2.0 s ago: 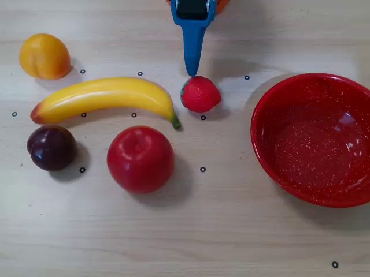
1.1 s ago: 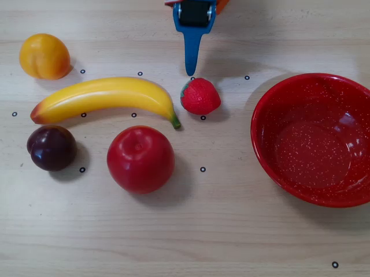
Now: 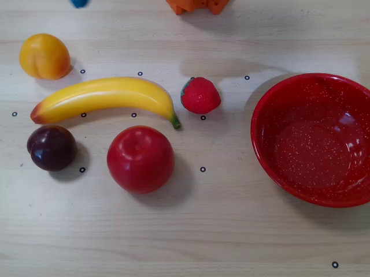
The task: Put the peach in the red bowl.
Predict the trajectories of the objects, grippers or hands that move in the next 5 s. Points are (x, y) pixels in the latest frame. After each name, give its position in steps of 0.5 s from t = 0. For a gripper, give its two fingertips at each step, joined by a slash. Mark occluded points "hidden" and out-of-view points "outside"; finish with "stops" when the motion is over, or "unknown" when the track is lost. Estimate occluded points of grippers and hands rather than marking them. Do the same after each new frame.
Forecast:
blue gripper: (79, 6)/(82, 5) outside outside outside (27, 70)/(51, 23) (29, 78)/(51, 31) (32, 86)/(51, 40) (33, 89)/(51, 44) (36, 87)/(50, 44) (40, 84)/(49, 44) (42, 83)/(48, 43)

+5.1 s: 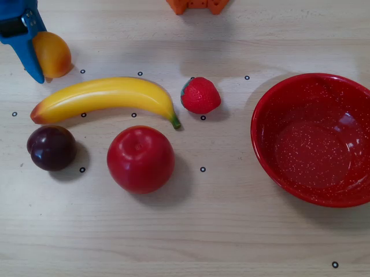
yellow-orange peach: (46, 55) (45, 54) (43, 53) (62, 40) (81, 27) (99, 14) (188, 49) (276, 83) (328, 118) (325, 154) (319, 168)
blue gripper: (42, 83)/(48, 43) (41, 82)/(47, 43) (38, 80)/(45, 41) (55, 62)/(64, 29) (72, 43)/(83, 17) (89, 25)/(102, 6) (187, 68)/(180, 39) (286, 111)/(257, 72) (334, 131)/(301, 95) (306, 115)/(293, 102) (240, 78)/(239, 75)

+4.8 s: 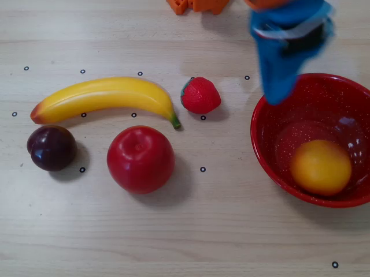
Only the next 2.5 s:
blue gripper: (273, 104)/(271, 100) (202, 47)/(202, 45) (180, 31)/(181, 28) (179, 60)/(179, 57) (178, 75)/(179, 72) (181, 75)/(181, 72)

